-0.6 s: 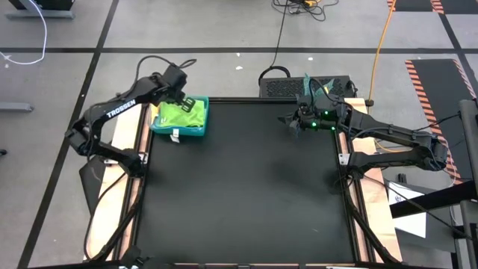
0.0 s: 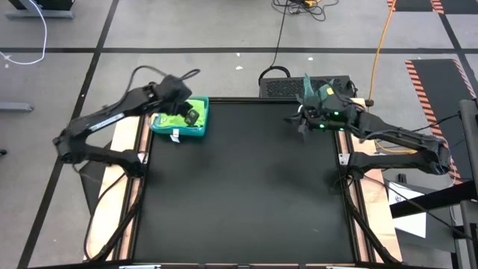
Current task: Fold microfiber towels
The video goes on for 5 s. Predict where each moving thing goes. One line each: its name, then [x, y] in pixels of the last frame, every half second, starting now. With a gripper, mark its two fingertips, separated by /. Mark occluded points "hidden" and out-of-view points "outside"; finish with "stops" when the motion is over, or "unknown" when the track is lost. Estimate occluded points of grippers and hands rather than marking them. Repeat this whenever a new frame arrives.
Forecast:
robot's left gripper: [192, 107]/[192, 107] [186, 139]/[186, 139] [184, 165]/[184, 165] [175, 148]/[175, 148] [177, 147]/[177, 147] [180, 150]/[180, 150] [180, 148]/[181, 148] stops
robot's right gripper: [283, 118]/[283, 118] [300, 136]/[300, 136] [296, 149]/[296, 149] [294, 152]/[294, 152] [292, 137]/[292, 137] [294, 140]/[294, 140] [296, 144]/[296, 144] [300, 145]/[300, 145] [297, 149]/[297, 149] stops

